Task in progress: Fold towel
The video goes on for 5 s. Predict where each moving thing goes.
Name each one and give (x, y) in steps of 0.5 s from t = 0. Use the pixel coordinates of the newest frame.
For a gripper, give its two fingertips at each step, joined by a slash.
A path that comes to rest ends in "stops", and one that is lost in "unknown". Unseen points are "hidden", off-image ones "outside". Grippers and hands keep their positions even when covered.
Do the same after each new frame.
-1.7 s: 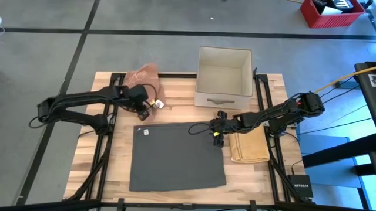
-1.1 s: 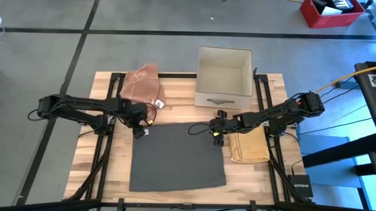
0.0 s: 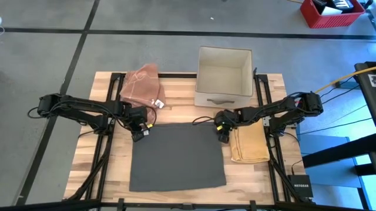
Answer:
dark gray towel: (177, 157) (178, 157) (179, 157) (179, 152) (179, 146) (179, 144) (179, 144) (177, 145) (173, 148) (173, 149) (176, 155)
robot's left gripper: (141, 133)/(141, 133) (141, 133)/(141, 133) (139, 134)/(139, 134) (135, 124)/(135, 124) (136, 121)/(136, 121) (136, 117)/(138, 120) (151, 135)/(153, 140) (140, 154)/(142, 159) (139, 147)/(141, 152) (142, 141)/(143, 147) (148, 151)/(148, 157)
robot's right gripper: (217, 133)/(218, 127) (220, 130)/(220, 129) (221, 128)/(221, 128) (220, 118)/(220, 118) (218, 114)/(218, 114) (217, 112)/(219, 108) (210, 140)/(210, 132) (213, 157)/(212, 150) (210, 164)/(208, 155) (206, 144)/(206, 136) (213, 155)/(212, 147)

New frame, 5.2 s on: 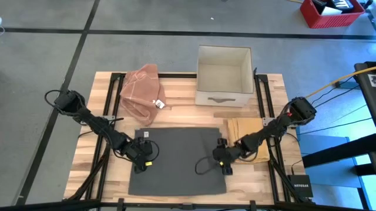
dark gray towel: (177, 162) (174, 162) (173, 162) (173, 162) (173, 163) (174, 163) (174, 163) (174, 163) (175, 162) (176, 154) (178, 145)
robot's left gripper: (147, 156)/(148, 162) (143, 138)/(145, 144) (136, 129)/(138, 134) (136, 129)/(138, 134) (136, 135)/(137, 138) (139, 135)/(139, 136) (139, 135)/(139, 135) (140, 135)/(140, 135) (140, 136)/(140, 136) (134, 123)/(134, 123) (135, 117)/(135, 117)
robot's right gripper: (215, 164)/(214, 156) (211, 146)/(211, 138) (204, 137)/(206, 130) (202, 138)/(203, 131) (204, 141)/(205, 134) (219, 138)/(220, 131) (218, 141)/(219, 135) (219, 136)/(219, 136) (219, 135)/(219, 135) (220, 122)/(220, 122) (221, 112)/(221, 112)

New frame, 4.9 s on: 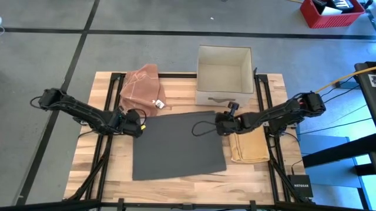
robot's left gripper: (134, 119)/(134, 119) (138, 115)/(140, 117) (148, 138)/(150, 143) (141, 153)/(142, 158) (142, 159)/(143, 164) (150, 147)/(151, 154) (145, 145)/(145, 154) (145, 146)/(144, 154) (144, 146)/(144, 155) (144, 146)/(144, 154) (143, 149)/(143, 152)
robot's right gripper: (221, 114)/(221, 114) (222, 107)/(224, 104) (213, 137)/(214, 130) (214, 152)/(214, 146) (216, 165)/(215, 157) (211, 155)/(210, 144) (210, 155)/(209, 144) (210, 156)/(210, 144) (213, 155)/(213, 144) (214, 155)/(214, 145) (215, 150)/(215, 148)

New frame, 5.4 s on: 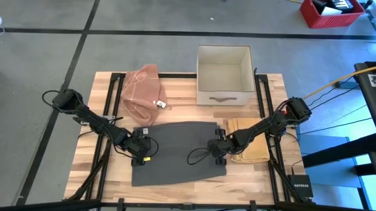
dark gray towel: (178, 152) (178, 153) (178, 153) (178, 153) (178, 154) (178, 153) (176, 150) (178, 141) (177, 120) (180, 130) (182, 133)
robot's left gripper: (143, 149)/(143, 152) (145, 150)/(144, 155) (142, 150)/(142, 155) (141, 149)/(142, 154) (141, 149)/(142, 154) (141, 149)/(142, 153) (140, 150)/(140, 150) (140, 137)/(140, 137) (139, 113)/(139, 113) (142, 122)/(142, 122) (144, 127)/(144, 127)
robot's right gripper: (215, 148)/(215, 147) (214, 152)/(214, 143) (211, 150)/(211, 141) (213, 149)/(212, 144) (213, 146)/(213, 146) (213, 146)/(213, 146) (213, 145)/(213, 145) (214, 132)/(214, 132) (217, 107)/(217, 107) (217, 116)/(217, 116) (219, 124)/(219, 124)

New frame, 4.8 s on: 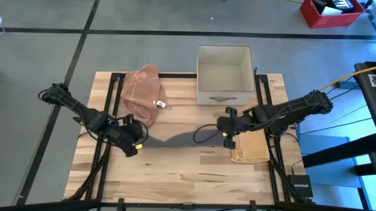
dark gray towel: (182, 140) (182, 129) (183, 134) (186, 137) (186, 128) (186, 129) (185, 137) (185, 140) stops
robot's left gripper: (144, 137)/(144, 137) (145, 113)/(145, 113) (147, 148)/(147, 148) (152, 157)/(152, 158) (148, 126)/(148, 126) (148, 110)/(148, 110) (152, 146)/(152, 146) (147, 154)/(147, 156) (147, 165)/(147, 171) (155, 125)/(157, 131) (156, 122)/(158, 127)
robot's right gripper: (218, 130)/(218, 130) (219, 107)/(219, 107) (221, 141)/(221, 141) (224, 145)/(224, 144) (222, 129)/(222, 129) (226, 107)/(226, 107) (222, 141)/(222, 140) (223, 154)/(223, 151) (223, 162)/(222, 153) (217, 143)/(216, 135) (220, 132)/(220, 125)

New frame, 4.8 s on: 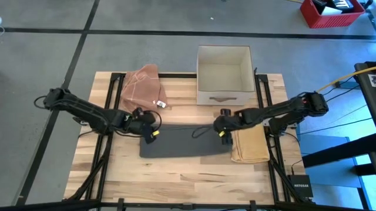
robot's left gripper: (154, 122)/(157, 127) (154, 127)/(156, 132) (156, 130)/(157, 135) (157, 131)/(158, 136) (161, 133)/(161, 135) (163, 134)/(163, 134) (163, 131)/(163, 131) (159, 132)/(159, 132) (159, 132)/(159, 132) (160, 130)/(160, 130) (159, 120)/(159, 120)
robot's right gripper: (218, 133)/(217, 126) (214, 131)/(215, 124) (207, 122)/(209, 115) (204, 121)/(207, 114) (204, 121)/(207, 114) (210, 122)/(212, 115) (221, 127)/(221, 120) (219, 132)/(220, 125) (221, 131)/(221, 130) (221, 127)/(221, 126) (222, 120)/(222, 120)

